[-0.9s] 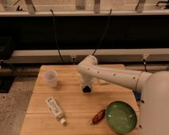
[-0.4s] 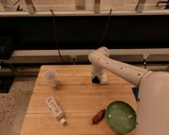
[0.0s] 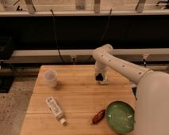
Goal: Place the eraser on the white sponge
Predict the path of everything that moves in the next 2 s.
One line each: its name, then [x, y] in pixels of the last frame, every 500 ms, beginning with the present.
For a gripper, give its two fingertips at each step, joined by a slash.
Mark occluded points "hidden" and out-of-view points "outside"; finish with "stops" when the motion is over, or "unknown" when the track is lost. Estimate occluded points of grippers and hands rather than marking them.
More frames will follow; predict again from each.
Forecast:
black eraser: [99, 77] [103, 79] stops
robot's right gripper: [99, 79]/[98, 79] [103, 81]/[102, 81] [104, 82]/[100, 81] [110, 83]/[96, 80] [112, 81]/[96, 78]

